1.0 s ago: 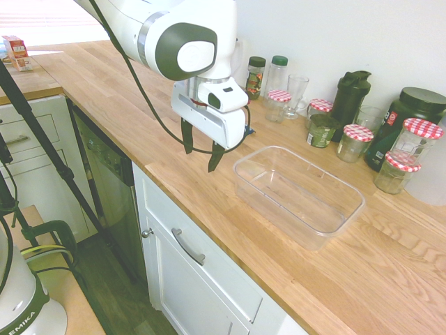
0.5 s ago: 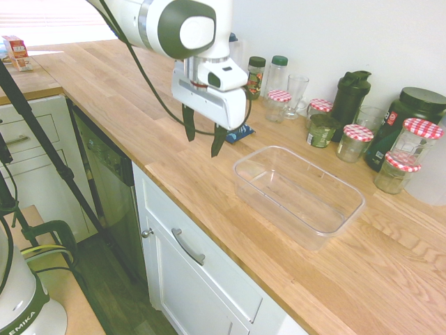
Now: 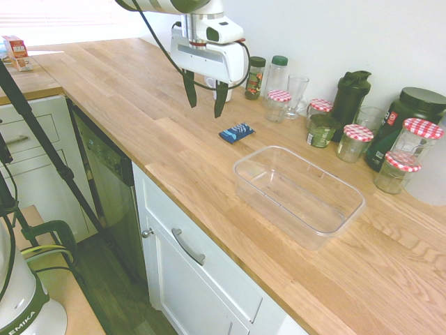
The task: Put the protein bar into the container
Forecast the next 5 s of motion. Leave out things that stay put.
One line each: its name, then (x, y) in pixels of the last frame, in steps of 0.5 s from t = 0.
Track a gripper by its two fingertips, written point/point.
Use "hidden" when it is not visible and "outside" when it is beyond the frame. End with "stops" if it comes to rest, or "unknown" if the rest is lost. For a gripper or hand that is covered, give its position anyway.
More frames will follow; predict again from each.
blue protein bar: (237, 133) (237, 133) (237, 133) (237, 133) (237, 133) (237, 133) (236, 132) (236, 121) (238, 112) (252, 117) (282, 146)
gripper: (218, 114)/(196, 105) (231, 116)/(210, 106) (240, 125)/(221, 116) (245, 128)/(227, 118) (244, 136)/(226, 126) (242, 138)/(224, 128) (241, 137)/(228, 129) (240, 133)/(234, 130) (239, 111)/(232, 107) (252, 119)/(245, 114) (285, 150)/(277, 143)

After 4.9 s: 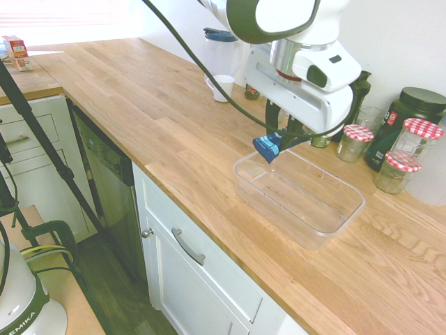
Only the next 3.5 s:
blue protein bar: (281, 143) (287, 161) (289, 165) (290, 172) (289, 177) (288, 181) (288, 183) (289, 200)
gripper: (283, 147)/(274, 140) (288, 166)/(280, 158) (290, 169)/(282, 162) (293, 177)/(284, 170) (291, 182)/(283, 175) (290, 186)/(283, 178) (290, 188)/(283, 180) (293, 190)/(283, 181)

